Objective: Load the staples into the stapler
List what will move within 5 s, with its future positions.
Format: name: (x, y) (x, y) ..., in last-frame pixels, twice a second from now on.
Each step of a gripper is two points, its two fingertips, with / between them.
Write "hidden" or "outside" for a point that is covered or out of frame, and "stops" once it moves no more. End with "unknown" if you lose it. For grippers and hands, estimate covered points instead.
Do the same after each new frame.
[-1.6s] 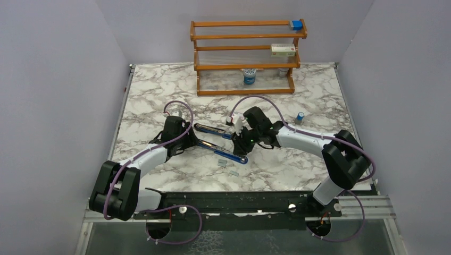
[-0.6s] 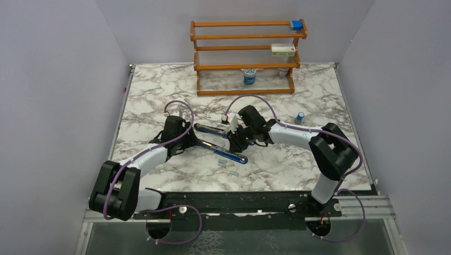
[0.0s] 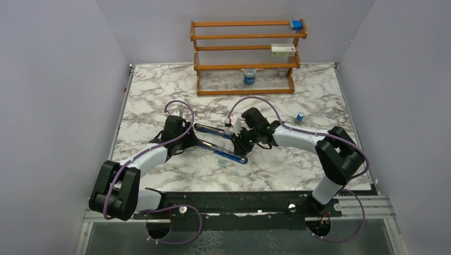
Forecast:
robot's right gripper: (234, 154)/(236, 150) (241, 156)/(244, 152) (237, 155)/(239, 150) (234, 172)/(235, 167) (235, 178)/(236, 172) (234, 176)/(236, 172) (234, 174)/(235, 172) (224, 162)/(225, 160) (230, 152)/(230, 150) stops

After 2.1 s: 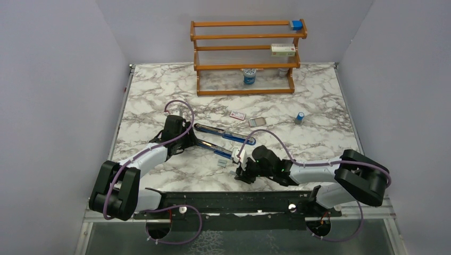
small silver staple strip: (234, 173) (234, 172) (234, 171) (234, 170) (234, 168) (234, 167) (234, 166) (234, 165) (234, 164) stops
robot's right gripper: (234, 178)/(236, 172) (234, 176)/(235, 172) (234, 174)/(235, 172) (224, 158)/(224, 156) (230, 154)/(231, 153) (231, 155)/(232, 153) (232, 153)/(233, 151) stops

